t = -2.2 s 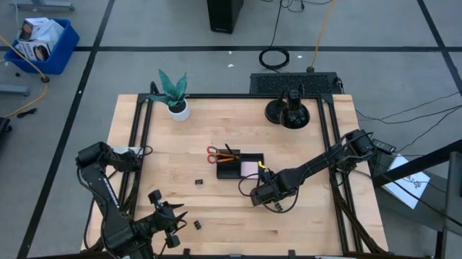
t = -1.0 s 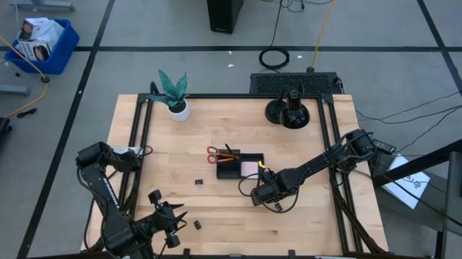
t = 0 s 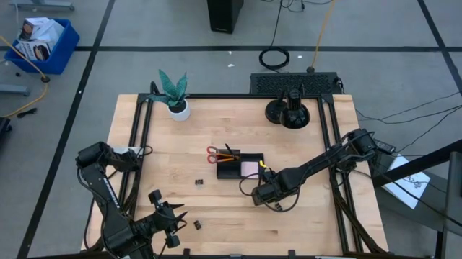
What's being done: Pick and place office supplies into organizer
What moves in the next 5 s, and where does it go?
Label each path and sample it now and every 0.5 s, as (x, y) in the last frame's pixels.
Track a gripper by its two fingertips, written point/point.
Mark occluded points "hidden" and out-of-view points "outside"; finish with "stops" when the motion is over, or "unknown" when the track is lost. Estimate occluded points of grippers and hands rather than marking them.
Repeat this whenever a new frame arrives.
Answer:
robot's right gripper: (269, 195)/(269, 195) (268, 194)/(268, 194) (265, 195)/(265, 195) (264, 195)/(264, 195) (261, 197)/(261, 197) (260, 197)/(260, 197) (262, 196)/(262, 196) (262, 194)/(262, 194) (261, 196)/(261, 196) (257, 200)/(257, 200) (256, 201)/(258, 200)

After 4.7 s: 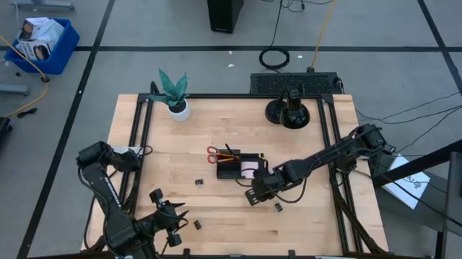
robot's right gripper: (256, 199)/(256, 199) (255, 201)/(259, 200) (257, 203)/(264, 200) (258, 199)/(264, 196) (256, 198)/(262, 196) stops

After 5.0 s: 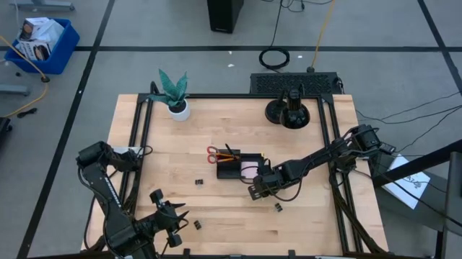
yellow sticky note pad: hidden hidden hidden hidden (245, 179) (253, 169) (254, 163) (254, 164) (251, 168) (249, 170) (248, 170)
robot's left gripper: (186, 204)/(189, 210) (186, 204)/(189, 211) (186, 204)/(189, 211) (190, 204)/(193, 211) (197, 201)/(201, 208) (210, 195)/(214, 203) (222, 177)/(224, 187) (235, 160)/(238, 168) (243, 158)/(245, 167) (237, 166)/(239, 175) (236, 171)/(237, 180)
robot's right gripper: (260, 193)/(261, 193) (255, 193)/(256, 193) (242, 182)/(242, 181) (237, 183)/(237, 183) (243, 179)/(243, 178) (253, 168)/(253, 167) (253, 161)/(253, 160) (255, 165)/(255, 164) (251, 168)/(251, 167) (248, 170)/(247, 169) (247, 169)/(247, 168)

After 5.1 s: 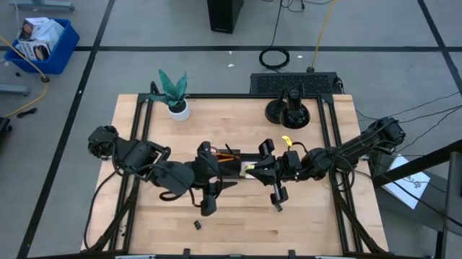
robot's left gripper: (236, 173)/(237, 182) (240, 173)/(241, 182) (242, 170)/(243, 178) (238, 167)/(240, 176) (239, 166)/(241, 174) (240, 166)/(242, 174) (245, 169)/(247, 176) (241, 171)/(242, 177) stops

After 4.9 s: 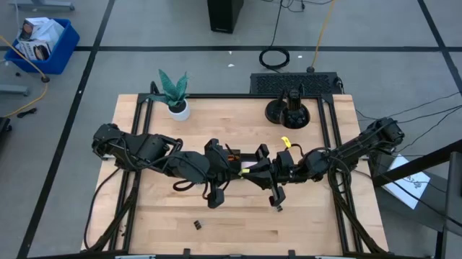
yellow sticky note pad: (243, 172) (243, 174) (236, 180) hidden hidden hidden hidden hidden hidden hidden hidden
robot's left gripper: (241, 174)/(241, 174) (240, 176)/(240, 176) (233, 182)/(233, 182) (217, 184)/(217, 184) (214, 190)/(214, 190) (221, 178)/(221, 178) (222, 180)/(222, 180) (224, 171)/(224, 171) (225, 172)/(225, 172) (226, 170)/(226, 170) (224, 174)/(224, 174)
robot's right gripper: (243, 175)/(242, 172) (244, 174)/(243, 169) (243, 162)/(241, 155) (249, 157)/(247, 150) (254, 151)/(252, 144) (253, 149)/(252, 143) (251, 144)/(250, 138) stops

